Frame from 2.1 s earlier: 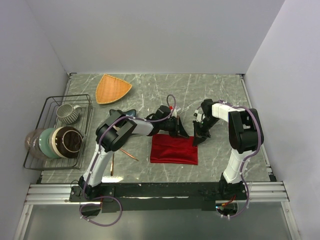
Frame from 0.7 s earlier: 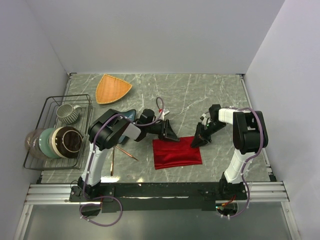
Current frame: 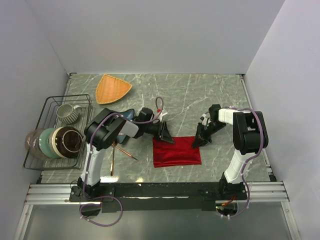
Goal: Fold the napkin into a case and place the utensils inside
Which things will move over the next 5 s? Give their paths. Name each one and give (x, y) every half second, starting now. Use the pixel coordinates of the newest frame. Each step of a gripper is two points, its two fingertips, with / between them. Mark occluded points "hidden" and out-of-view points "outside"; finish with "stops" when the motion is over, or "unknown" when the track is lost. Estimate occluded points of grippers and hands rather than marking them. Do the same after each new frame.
red cloth napkin: (177, 151) (177, 151) (177, 151) (177, 151) (176, 150) (176, 145) (177, 143) stops
robot's left gripper: (173, 142)/(174, 142) (175, 139)/(178, 147) (175, 153)/(175, 163) (180, 161)/(179, 165) (178, 159)/(178, 159) (180, 149)/(180, 149) (180, 141)/(180, 141) (178, 142)/(178, 142) stops
robot's right gripper: (192, 147)/(193, 147) (192, 147)/(193, 147) (192, 147)/(193, 147) (193, 147)/(193, 147) (193, 147)/(193, 147) (193, 147)/(194, 147) (194, 146)/(194, 146) (194, 145)/(195, 145) (192, 135)/(198, 136) (190, 129)/(196, 121) (181, 140)/(181, 129)

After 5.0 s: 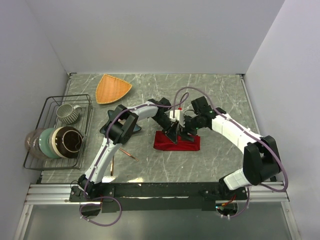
robot's left gripper: (177, 144)/(177, 144) (176, 144)/(176, 144) (176, 144)/(176, 144) (174, 142)/(175, 141) (172, 133)/(173, 132) (171, 126)/(173, 125) (175, 133)/(176, 133) (175, 136)/(175, 136) (174, 136)/(175, 136) (174, 135)/(175, 135) (159, 124)/(161, 124)
robot's right gripper: (181, 140)/(181, 128) (182, 145)/(181, 134) (183, 141)/(183, 141) (184, 140)/(184, 140) (185, 140)/(185, 140) (184, 140)/(184, 140) (184, 141)/(184, 141) (184, 139)/(184, 139) stops

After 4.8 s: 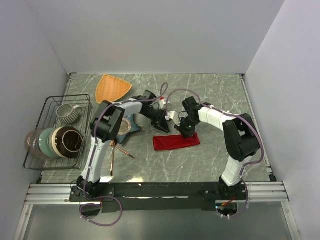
robot's left gripper: (168, 132)/(170, 131) (154, 122)/(154, 122) (175, 135)/(175, 135) (176, 134)/(176, 134) (172, 130)/(172, 130) (173, 135)/(173, 135) (173, 133)/(173, 133) (176, 133)/(176, 133) (174, 139)/(174, 139) stops
robot's right gripper: (184, 137)/(184, 137) (184, 137)/(184, 137) (184, 137)/(184, 137) (185, 139)/(185, 139) (185, 139)/(185, 139) (185, 139)/(185, 139) (185, 139)/(185, 139) (185, 139)/(185, 139) (185, 139)/(185, 139) (188, 132)/(190, 131) (187, 143)/(189, 144)

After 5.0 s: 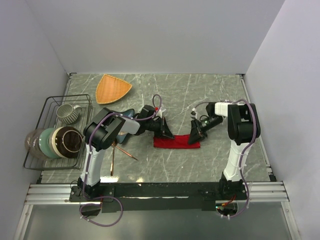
robot's left gripper: (174, 138)/(174, 138) (174, 138)/(174, 138) (174, 138)/(174, 138) (174, 138)/(174, 138) (174, 137)/(175, 136) (181, 129)/(185, 132) (186, 131)/(189, 137) (188, 136)/(190, 143) (187, 135)/(189, 143) (186, 131)/(188, 140) (186, 131)/(188, 140)
robot's right gripper: (188, 143)/(189, 144) (192, 137)/(195, 138) (193, 133)/(199, 133) (193, 135)/(197, 135) (193, 135)/(193, 135) (193, 136)/(193, 136) (192, 135)/(192, 135) (192, 136)/(192, 136) (192, 136)/(192, 136) (192, 136)/(192, 136) (192, 135)/(194, 136)

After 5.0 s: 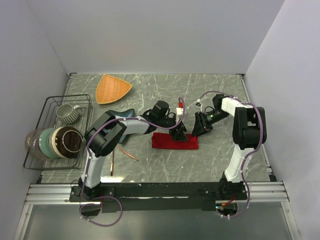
robot's left gripper: (186, 131)/(188, 140) (186, 131)/(188, 140) (191, 128)/(191, 138) (191, 134)/(191, 144) (191, 138)/(191, 143) (190, 142)/(190, 144) (190, 144)/(190, 146) (188, 147)/(189, 148) (184, 145)/(184, 145) stops

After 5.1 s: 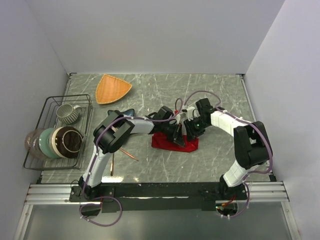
robot's left gripper: (185, 147)/(185, 147) (184, 147)/(184, 147) (184, 147)/(184, 147) (184, 147)/(184, 147) (184, 147)/(184, 147) (184, 145)/(184, 145) (187, 141)/(187, 141) stops

